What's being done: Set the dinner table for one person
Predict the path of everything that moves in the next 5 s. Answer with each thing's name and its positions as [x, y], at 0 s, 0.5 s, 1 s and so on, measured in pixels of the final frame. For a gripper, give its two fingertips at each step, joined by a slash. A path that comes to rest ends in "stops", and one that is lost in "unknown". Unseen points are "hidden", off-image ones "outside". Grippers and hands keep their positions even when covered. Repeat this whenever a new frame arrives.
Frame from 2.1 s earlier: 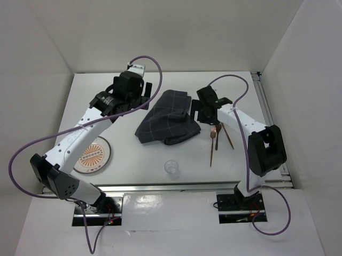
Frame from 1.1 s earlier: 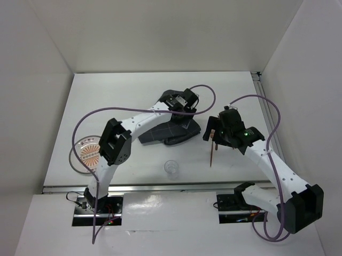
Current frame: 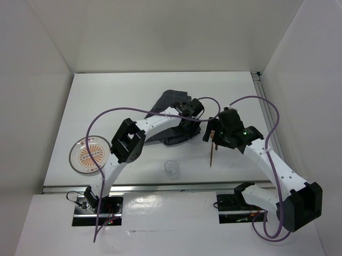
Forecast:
dark checked cloth placemat: [169, 119] [169, 119] [169, 119] [169, 119] [166, 118] [166, 118] [166, 119] [166, 119] [164, 118] [162, 118] [161, 114]
robot's left gripper: [176, 131]/[187, 137] [174, 130]/[187, 138] [177, 125]/[189, 132] [174, 130]/[185, 136] [175, 131]/[181, 134] [174, 129]/[181, 132] [175, 129]/[180, 131] [174, 130]/[174, 130] [155, 99]/[155, 99] [146, 93]/[146, 93] [137, 89]/[137, 89]
robot's right gripper: [204, 138]/[221, 143] [204, 139]/[222, 143] [204, 139]/[221, 144] [204, 139]/[221, 144] [203, 140]/[221, 144] [203, 140]/[221, 145] [203, 140]/[220, 145] [201, 141]/[218, 145] [187, 127]/[200, 129] [183, 127]/[196, 130] [191, 129]/[191, 129]

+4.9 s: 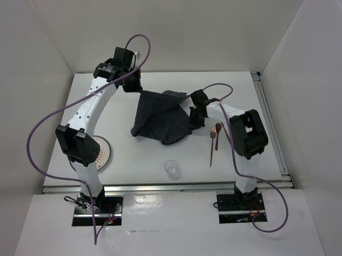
dark checked cloth placemat: [161, 117] [162, 102] [165, 107] [165, 108] [165, 107] [163, 101] [152, 95] [159, 99] [160, 86] [162, 97] [164, 116]
robot's left gripper: [141, 91]/[141, 91] [120, 78]/[120, 78] [125, 118]/[125, 118] [124, 121]/[124, 121] [122, 120]/[122, 120] [108, 93]/[108, 93] [90, 75]/[90, 75] [97, 70]/[97, 70] [103, 56]/[103, 56] [108, 120]/[114, 109] [117, 116]/[117, 116]
robot's right gripper: [190, 129]/[191, 129] [197, 99]/[197, 99] [201, 99]/[213, 102] [173, 102]/[183, 104] [178, 109]/[179, 110] [188, 85]/[188, 85] [217, 70]/[217, 70] [207, 66]/[207, 66] [207, 56]/[207, 56] [196, 117]/[209, 123] [198, 111]/[198, 111]

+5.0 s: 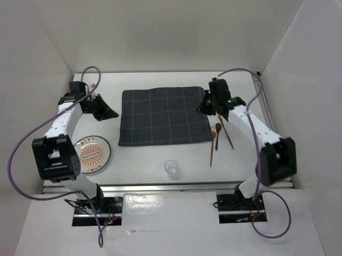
plate with orange sunburst: [90, 155] [90, 155] [90, 155] [90, 155] [90, 155] [90, 155] [90, 155] [87, 156] [96, 144] [149, 104] [164, 116]
robot's left gripper: [117, 116]/[117, 116] [133, 131]/[133, 131] [132, 129]/[132, 129] [130, 129]/[130, 129] [120, 121]/[127, 118] [91, 126]/[101, 119] [82, 106]/[93, 97] [87, 110]/[97, 102] [90, 107]/[101, 99] [94, 108]/[104, 101] [98, 111]/[107, 104]
robot's right gripper: [198, 111]/[198, 111] [196, 127]/[196, 127] [196, 135]/[196, 135] [195, 132]/[195, 132] [190, 120]/[201, 124] [152, 126]/[166, 126] [105, 155]/[117, 153] [105, 154]/[108, 153] [113, 142]/[114, 142] [166, 107]/[167, 107] [176, 117]/[180, 119]

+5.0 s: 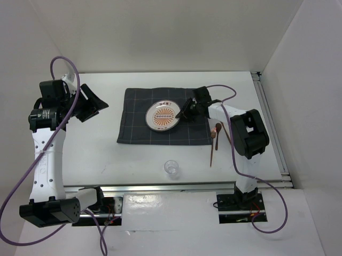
clear drinking glass: [172, 169] [172, 169] [172, 169] [172, 169] [172, 168] [178, 117] [188, 100] [193, 94] stops
robot's left gripper: [98, 111]/[107, 104] [96, 109]/[106, 102] [95, 107]/[106, 101] [97, 108]/[107, 102] [99, 111]/[109, 105] [106, 117]/[116, 111] [106, 121]/[116, 115] [107, 127]/[117, 121] [111, 127]/[122, 123] [121, 130]/[131, 126] [121, 127]/[132, 124]
robot's right gripper: [176, 117]/[180, 119] [181, 102]/[196, 109] [175, 166]/[192, 162] [175, 167]/[188, 165] [176, 165]/[179, 164] [183, 121]/[183, 121] [194, 93]/[194, 93] [192, 92]/[205, 97] [203, 93]/[215, 98] [208, 146]/[216, 150] [208, 149]/[211, 150]

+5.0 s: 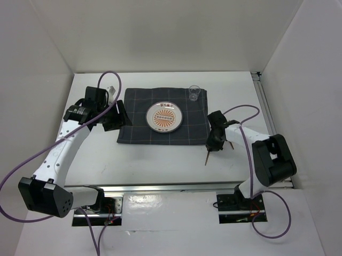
copper fork: [211, 146] [213, 137] [154, 114] [136, 118] stops
brown wooden spoon: [220, 136] [220, 136] hidden [220, 136] [220, 136] [220, 136] [220, 136] [220, 135] [216, 127] [189, 122] [189, 123]
robot's left gripper: [121, 127]/[131, 124] [119, 122]/[130, 118] [113, 109]/[125, 106] [113, 115]/[125, 112] [111, 118]/[123, 115] [110, 113]/[122, 110] [112, 115]/[125, 112] [111, 120]/[125, 117] [112, 125]/[126, 121] [114, 131]/[129, 128] [112, 128]/[127, 124]
robot's right gripper: [208, 149]/[211, 150] [212, 140]/[212, 140] [152, 115]/[152, 115] [136, 121]/[136, 121] [132, 118]/[138, 119] [186, 95]/[193, 98] [216, 128]/[226, 132] [217, 134]/[221, 136] [214, 121]/[214, 121] [188, 121]/[190, 121] [202, 112]/[215, 116]

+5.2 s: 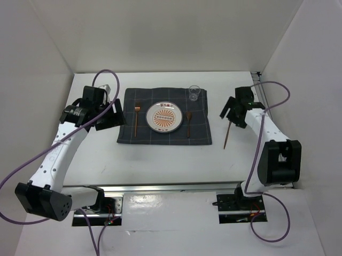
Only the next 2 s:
copper knife: [229, 132] [228, 130] [213, 121] [198, 118] [198, 122]
robot's right gripper: [222, 118]/[236, 125] [226, 136]/[226, 136] [210, 116]/[210, 116] [196, 126]/[200, 127] [212, 94]/[229, 101]

